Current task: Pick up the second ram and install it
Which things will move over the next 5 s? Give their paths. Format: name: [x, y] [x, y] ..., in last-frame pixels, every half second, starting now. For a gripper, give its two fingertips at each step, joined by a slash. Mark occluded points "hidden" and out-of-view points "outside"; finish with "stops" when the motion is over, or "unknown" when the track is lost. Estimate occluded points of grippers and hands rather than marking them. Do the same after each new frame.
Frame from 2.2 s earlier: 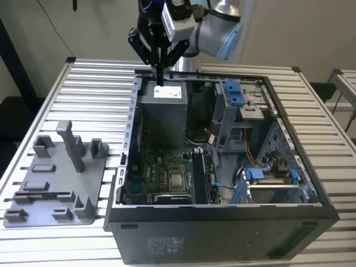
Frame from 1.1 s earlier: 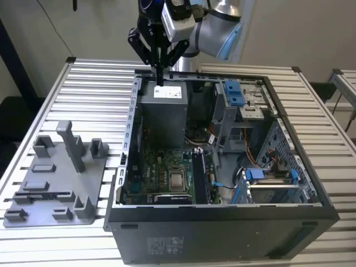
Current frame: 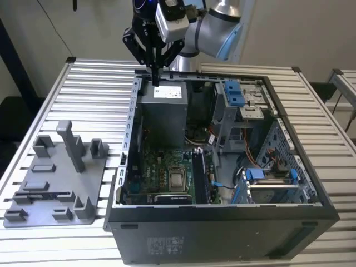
black two-finger gripper: [154, 86]/[157, 86] [152, 86]/[156, 86] [148, 86]/[152, 86] [143, 86]/[146, 86] [138, 86]/[141, 86] [133, 86]/[137, 86] [129, 86]/[133, 86] [123, 85]/[127, 85] [117, 85]/[120, 85] [108, 85]/[112, 85] [100, 85]/[104, 85]

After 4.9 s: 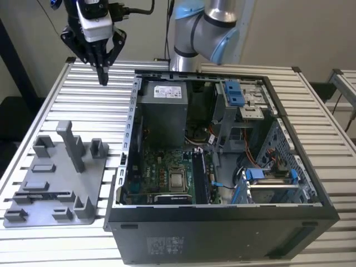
black two-finger gripper: [102, 85]/[105, 85] [96, 85]/[99, 85] [90, 85]/[93, 85] [85, 85]/[88, 85] [78, 84]/[82, 84] [72, 84]/[75, 84] [64, 84]/[68, 84] [57, 84]/[60, 84] [49, 84]/[52, 84] [41, 83]/[44, 83] [36, 86]/[39, 86]

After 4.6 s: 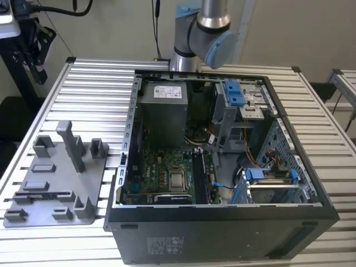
black two-finger gripper: [39, 83]/[43, 83] [35, 87]/[39, 87] [31, 90]/[34, 90] [27, 93]/[30, 93] [23, 96]/[26, 96] [18, 106]/[21, 106] [14, 116]/[17, 116] [9, 127]/[12, 127] [7, 132]/[10, 132] [6, 135]/[9, 135] [5, 137]/[8, 137]

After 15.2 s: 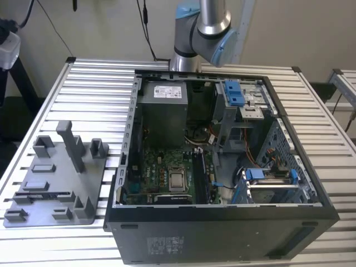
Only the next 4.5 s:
black two-finger gripper: [5, 139]/[7, 136] [5, 139]/[7, 136] [5, 139]/[7, 136] [5, 139]/[7, 136] [5, 139]/[7, 136] [5, 139]/[7, 136] [5, 139]/[7, 136] [4, 141]/[8, 133] [3, 144]/[9, 131] [2, 146]/[10, 129]

